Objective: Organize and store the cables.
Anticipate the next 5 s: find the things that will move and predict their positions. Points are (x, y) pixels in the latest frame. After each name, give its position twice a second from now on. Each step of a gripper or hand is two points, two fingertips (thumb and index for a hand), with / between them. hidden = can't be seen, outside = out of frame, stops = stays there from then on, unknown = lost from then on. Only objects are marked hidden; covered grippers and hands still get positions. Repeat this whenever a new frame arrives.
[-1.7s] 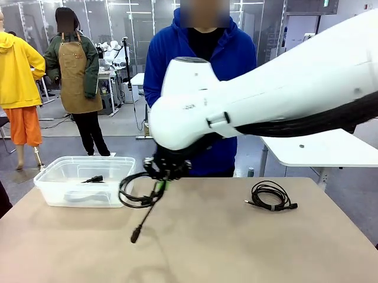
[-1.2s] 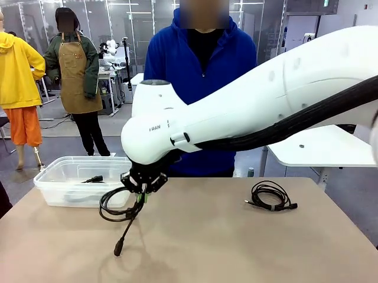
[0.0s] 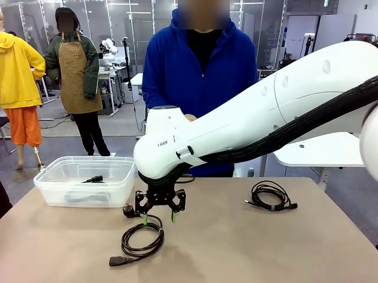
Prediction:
coiled black cable: hidden hidden hidden (230, 121) (244, 119) (238, 120) (231, 121) (212, 128) (204, 133) (212, 131) (219, 130)
small grey cable tie: hidden hidden hidden hidden hidden hidden hidden (212, 157) (180, 185) (187, 186) (196, 185)
hand on the left: (201, 120)/(200, 126) outside outside (229, 121)/(226, 126) (243, 120)/(240, 125) (235, 120)/(232, 125) (227, 120)/(223, 125) (206, 129)/(203, 134) (182, 158)/(179, 167) (178, 169)/(175, 181) (193, 175)/(190, 184)
hand on the right: outside outside outside (239, 121)/(231, 124) (254, 119)/(246, 123) (248, 118)/(242, 122) (241, 116)/(239, 121) (220, 121)/(219, 130) (209, 130)/(210, 139) (217, 129)/(219, 135) (223, 127)/(227, 132)
robot's left gripper: outside outside (11, 186)/(10, 167) (63, 205)/(60, 186) (124, 222)/(110, 210) (143, 216)/(124, 208) (140, 218)/(121, 210) (149, 217)/(126, 213) (173, 226)/(148, 223) (174, 232)/(149, 228) (174, 235)/(148, 230)
robot's right gripper: (172, 221)/(145, 221) (188, 204)/(161, 205) (241, 190)/(223, 197) (319, 185)/(306, 188) outside outside outside outside outside stops

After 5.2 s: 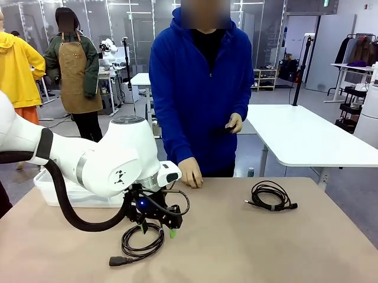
black power cord: (139, 238) (139, 238) (139, 238) (139, 237) (136, 234) (132, 221) (130, 217) (128, 215) (105, 166) (54, 137) (60, 148)
coiled black cable: (221, 130) (225, 121) (206, 113) (199, 119) (198, 117) (200, 113) (200, 113) stops
small grey cable tie: (196, 185) (203, 153) (200, 115) (192, 113) (193, 112) (199, 111) (199, 111) (198, 113) (200, 109) (198, 107) (197, 111)
hand on the left: (201, 180)/(200, 187) (202, 147)/(202, 154) (200, 113)/(203, 118) (194, 120)/(195, 125) (194, 116)/(196, 121) (198, 109)/(200, 113) (197, 108)/(199, 111) (195, 108)/(198, 111) (196, 104)/(200, 110) (197, 106)/(198, 110) (196, 109)/(197, 113)
hand on the right: (226, 126)/(230, 131) (230, 118)/(229, 124) (215, 112)/(212, 119) (210, 122)/(205, 125) (204, 114)/(199, 119) (206, 110)/(202, 115) (206, 110)/(203, 114) (206, 109)/(203, 113) (207, 106)/(204, 110) (200, 101)/(199, 107) (201, 108)/(198, 112)
robot's left gripper: (174, 236)/(148, 232) (176, 240)/(150, 236) (171, 242)/(157, 240) (163, 237)/(155, 236) (163, 237)/(160, 236) (158, 216)/(155, 215) (145, 203)/(142, 202) (147, 204)/(145, 203) (118, 149)/(115, 149) (75, 125)/(72, 124) (76, 135)/(73, 134)

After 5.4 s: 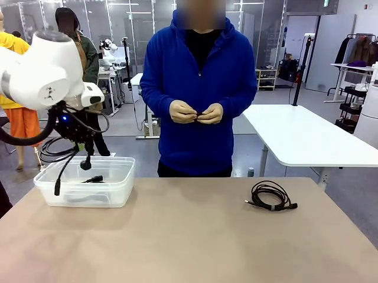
black power cord: (65, 157) (70, 174) (77, 172) (83, 177) (89, 182) (91, 185) (89, 187) stops
hand on the left: (196, 112)/(197, 116) (197, 111)/(198, 115) (195, 114)/(198, 119) (197, 115)/(199, 119) (199, 115)/(199, 120) (199, 115)/(200, 120) (198, 114)/(200, 120) (197, 115)/(199, 120) (196, 116)/(199, 121) (196, 118)/(198, 123) (197, 120)/(198, 124)
robot's left gripper: (81, 149)/(78, 149) (84, 165)/(82, 164) (93, 162)/(90, 162) (102, 166)/(83, 165) (102, 165)/(82, 163) stops

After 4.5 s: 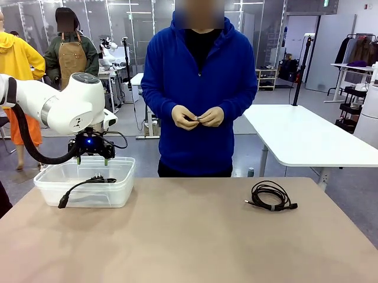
coiled black cable: (197, 119) (199, 120) (199, 121) (201, 122) (201, 122) (201, 121) (202, 120) (204, 119) stops
small grey cable tie: (198, 119) (198, 121) (199, 121) (200, 122) (200, 122) (201, 121) (202, 121) (203, 121) (204, 121) (205, 120) (211, 118)
hand on the left: (196, 118)/(198, 123) (197, 120)/(198, 124) (197, 120)/(199, 124) (198, 119)/(200, 124) (199, 119)/(201, 123) (199, 120)/(201, 123) (200, 119)/(202, 123) (202, 119)/(203, 122) (204, 119)/(203, 123) stops
hand on the right: (199, 117)/(200, 121) (199, 119)/(200, 123) (199, 120)/(200, 124) (201, 121)/(201, 125) (202, 121)/(202, 126) (202, 120)/(202, 125) (204, 118)/(204, 125) (206, 117)/(205, 123) (206, 118)/(205, 123) (207, 116)/(205, 121) (215, 118)/(210, 124)
robot's left gripper: (105, 164)/(80, 162) (105, 164)/(80, 162) (107, 156)/(82, 154) (90, 146)/(65, 146) (27, 149)/(12, 154) outside outside outside outside outside outside
robot's right gripper: outside outside outside outside outside outside outside outside outside outside (377, 207)/outside

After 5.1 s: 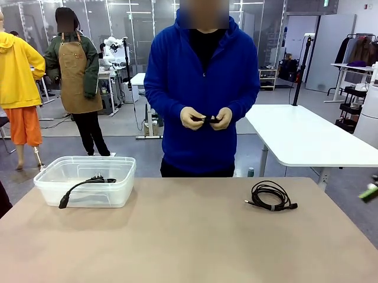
black USB extension cable: (270, 197) (270, 197) (270, 197) (270, 197) (270, 197) (270, 197) (270, 197) (271, 197) (272, 200) (272, 198) (276, 189)
coiled black cable: (206, 120) (226, 125) (242, 143) (225, 153) (209, 158) (201, 159) (208, 160) (215, 160) (218, 160) (219, 160) (219, 154)
small grey cable tie: (213, 118) (225, 123) (245, 140) (226, 152) (208, 158) (199, 159) (206, 160) (212, 160) (215, 160) (216, 160) (218, 154)
hand on the left: (205, 117)/(203, 123) (225, 120)/(222, 127) (246, 136)/(243, 143) (227, 150)/(223, 155) (209, 155)/(205, 161) (201, 156)/(197, 162) (207, 157)/(203, 163) (214, 158)/(209, 164) (217, 158)/(212, 164) (218, 158)/(213, 164) (219, 152)/(213, 159)
hand on the right: (217, 119)/(211, 124) (236, 128)/(232, 132) (252, 152)/(243, 153) (235, 160)/(228, 155) (219, 165)/(214, 156) (211, 166)/(207, 157) (218, 167)/(213, 157) (224, 168)/(220, 158) (227, 168)/(224, 159) (228, 168)/(225, 159) (230, 161)/(226, 156)
robot's right gripper: (364, 203)/outside (310, 182)/(331, 204) (298, 189)/(302, 208) (286, 195)/(288, 214) (279, 196)/(280, 215) (275, 198)/(276, 217) (275, 199)/(276, 218) (274, 212)/(274, 216) (273, 214)/(273, 214) (273, 212)/(273, 214) (278, 201)/(278, 202)

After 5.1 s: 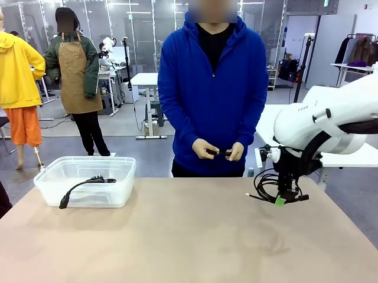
black USB extension cable: (277, 187) (247, 195) (206, 199) (193, 214) (188, 222) (189, 226) stops
coiled black cable: (219, 153) (219, 152) (219, 152) (245, 164) (260, 185) (268, 212) (266, 219) stops
small grey cable tie: (218, 153) (214, 151) hidden hidden hidden (249, 216) stops
hand on the left: (219, 150)/(213, 157) (214, 149)/(209, 156) (211, 149)/(207, 156) (186, 159)/(183, 166) (179, 158)/(175, 164) (183, 151)/(180, 156) (177, 159)/(174, 163) (170, 174)/(166, 180) (164, 175)/(159, 182) (163, 173)/(159, 177) (174, 165)/(171, 169)
hand on the right: (230, 159)/(226, 155) (233, 158)/(228, 155) outside outside outside (279, 211)/(289, 225) (269, 182)/(276, 188) outside outside (236, 159)/(236, 165) (233, 172)/(234, 176)
robot's left gripper: outside outside outside outside outside outside outside outside (27, 197)/(39, 171) (82, 221)/(94, 193) (122, 227)/(130, 198)
robot's right gripper: (279, 203)/(279, 205) (256, 212)/(257, 215) (207, 214)/(208, 217) (189, 233)/(190, 236) (190, 225)/(191, 240) (191, 216)/(193, 234) (196, 214)/(197, 235) (199, 210)/(199, 232) (234, 188)/(233, 208) (349, 187)/(344, 203) outside

